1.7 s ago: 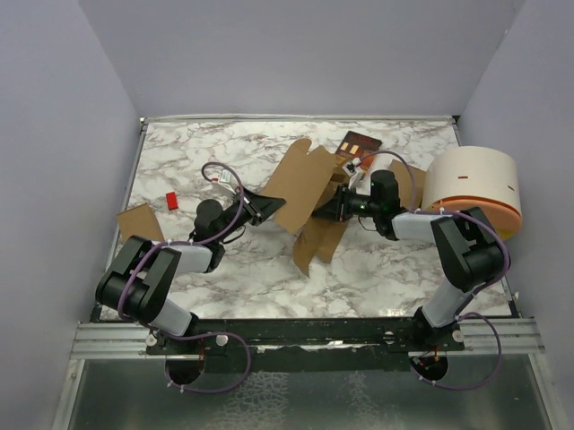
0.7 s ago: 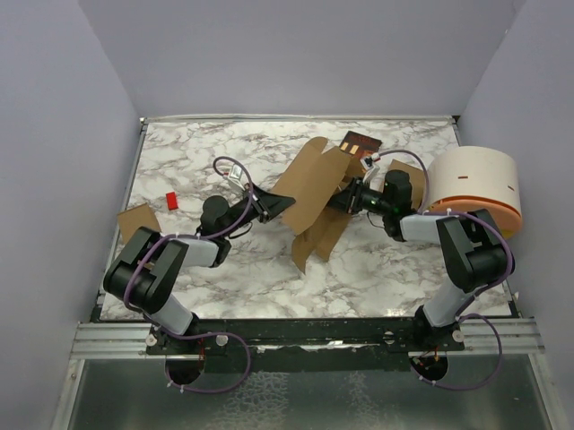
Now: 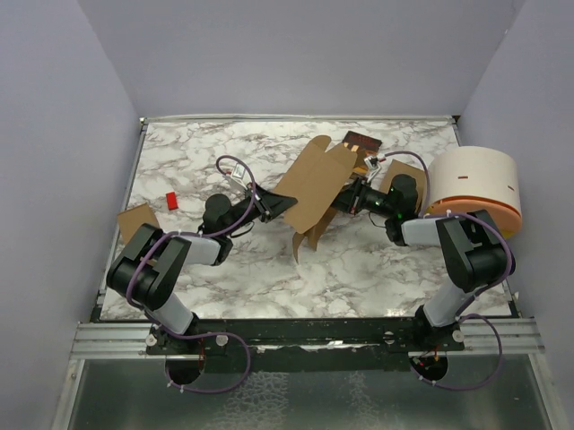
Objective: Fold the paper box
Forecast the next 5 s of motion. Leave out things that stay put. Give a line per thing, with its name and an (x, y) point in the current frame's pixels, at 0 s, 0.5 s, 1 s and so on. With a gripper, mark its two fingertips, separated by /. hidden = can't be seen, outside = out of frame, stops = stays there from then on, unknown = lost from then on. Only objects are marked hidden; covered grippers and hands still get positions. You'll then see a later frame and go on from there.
brown cardboard box blank: (318, 190) (307, 187) (300, 183) (294, 183) (291, 192) (291, 202) (291, 207) (291, 215) (291, 218) (290, 213) (286, 201)
robot's left gripper: (296, 200)/(296, 200) (283, 191)/(283, 191) (265, 186)/(265, 186) (262, 175)/(262, 175) (263, 184)/(263, 184) (263, 190)/(263, 190) (260, 190)/(260, 190) (260, 197)/(260, 197) (260, 197)/(260, 197) (259, 196)/(259, 196) (261, 184)/(261, 184)
robot's right gripper: (323, 200)/(324, 200) (321, 198)/(323, 197) (324, 192)/(326, 187) (346, 190)/(351, 163) (351, 200)/(355, 169) (353, 200)/(359, 172) (351, 202)/(360, 180) (346, 201)/(353, 186) (341, 201)/(347, 189) (343, 201)/(343, 200) (330, 191)/(331, 190)

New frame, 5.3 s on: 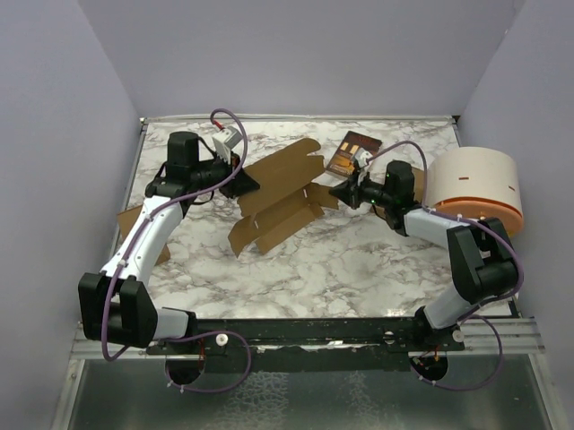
brown cardboard box blank: (282, 194) (281, 208) (283, 210) (283, 210) (283, 202) stops
robot's left gripper: (260, 185)/(260, 185) (263, 198)/(263, 198) (266, 205)/(266, 205) (266, 209)/(266, 209) (269, 205)/(269, 205) (266, 198)/(266, 198) (264, 204)/(264, 204) stops
robot's right gripper: (329, 191)/(330, 190) (328, 202)/(329, 200) (330, 210)/(331, 209) (333, 220)/(333, 219) (329, 214)/(330, 212) (329, 200)/(330, 199) (323, 211)/(324, 209) (322, 210)/(325, 206) (323, 211)/(329, 200) (336, 200)/(339, 193) (332, 179)/(335, 176)

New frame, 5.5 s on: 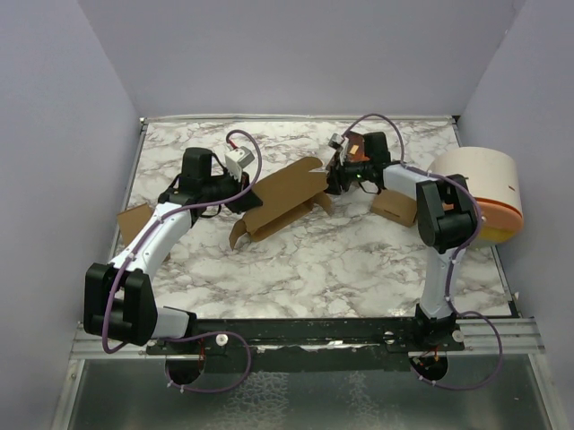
brown cardboard box blank: (282, 199) (281, 199) (281, 199) (280, 198) (280, 198) (280, 197) (280, 197) (280, 194) (289, 202) (301, 215) (309, 226)
robot's left gripper: (262, 202)/(262, 202) (262, 202)/(262, 202) (263, 202)/(263, 202) (263, 203)/(263, 203) (264, 202)/(264, 202) (264, 202)/(264, 202) (264, 202)/(264, 202) (260, 196)/(263, 198) (230, 180)/(251, 189) (217, 186)/(243, 194) (216, 189)/(242, 196)
robot's right gripper: (318, 190)/(320, 185) (318, 205)/(320, 198) (315, 208)/(319, 198) (311, 203)/(315, 190) (308, 201)/(311, 190) (305, 200)/(307, 192) (304, 196)/(306, 192) (303, 188)/(304, 186) (312, 190)/(312, 188) (333, 200)/(334, 198) (337, 209)/(339, 207)

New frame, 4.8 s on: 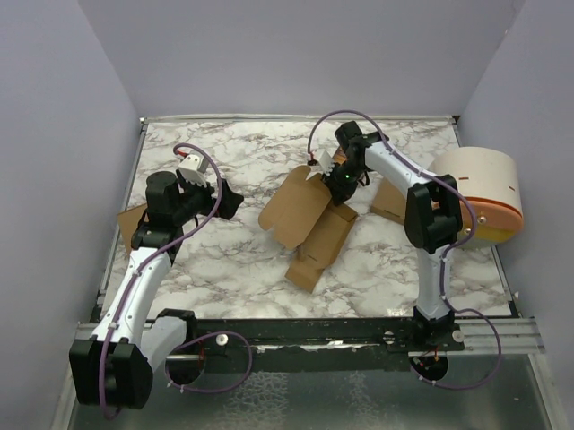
brown cardboard box blank: (309, 223) (310, 230) (314, 235) (310, 232) (302, 226) (301, 224) (299, 223) (299, 227) stops
robot's left gripper: (216, 189)/(242, 196) (216, 189)/(242, 196) (215, 189)/(242, 196) (217, 190)/(242, 197) (227, 202)/(249, 204) (247, 205)/(260, 205) (264, 211)/(264, 211) (266, 213)/(266, 213) (265, 214)/(265, 214) (268, 214)/(268, 214) (272, 213)/(272, 213)
robot's right gripper: (336, 205)/(337, 203) (342, 221)/(344, 217) (346, 221)/(349, 214) (348, 220)/(349, 218) (337, 207)/(338, 205) (333, 204)/(334, 202) (332, 204)/(333, 203) (331, 218)/(333, 215) (331, 220)/(334, 214) (330, 217)/(332, 214) (332, 214)/(333, 212)

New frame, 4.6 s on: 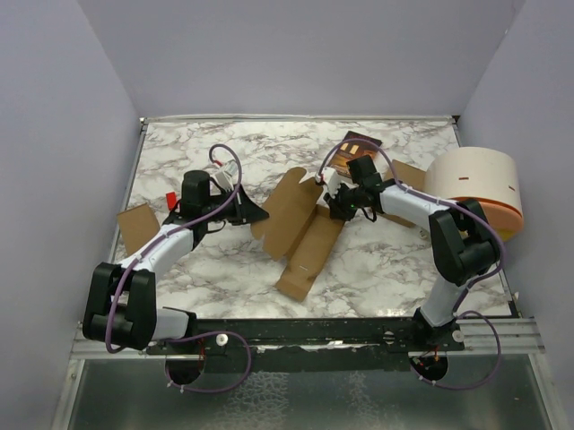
brown cardboard box blank: (299, 230) (298, 228) (295, 222) (290, 213) (289, 211) (292, 219) (297, 226) (300, 231) stops
robot's left gripper: (268, 214)/(268, 214) (271, 213)/(271, 213) (268, 204)/(268, 204) (264, 196)/(264, 196) (265, 189)/(265, 189) (269, 197)/(269, 197) (275, 206)/(275, 206) (278, 210)/(278, 210) (280, 211)/(280, 211) (279, 209)/(280, 211) (254, 180)/(270, 195)
robot's right gripper: (331, 217)/(332, 214) (331, 214)/(332, 212) (330, 218)/(335, 209) (336, 203)/(342, 190) (327, 192)/(327, 166) (347, 200)/(347, 178) (341, 208)/(341, 183) (328, 212)/(327, 197) (324, 208)/(323, 203) stops

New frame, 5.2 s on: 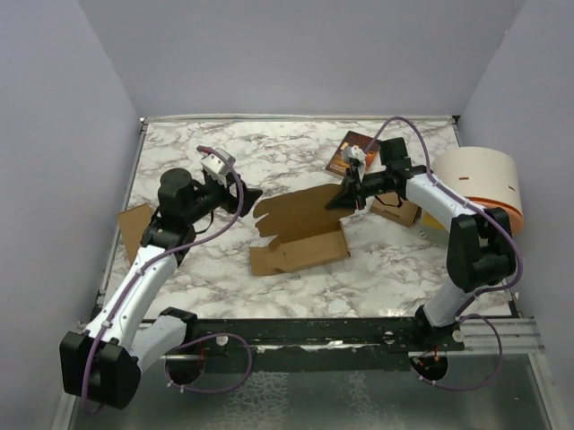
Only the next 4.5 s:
robot's left gripper: (243, 177)/(262, 191) (241, 198)/(258, 205) (242, 210)/(259, 213) (240, 224)/(255, 224) (240, 227)/(255, 226) (242, 229)/(256, 227) (242, 231)/(257, 229) (248, 239)/(262, 237) (259, 243)/(262, 242) (254, 239)/(263, 239)

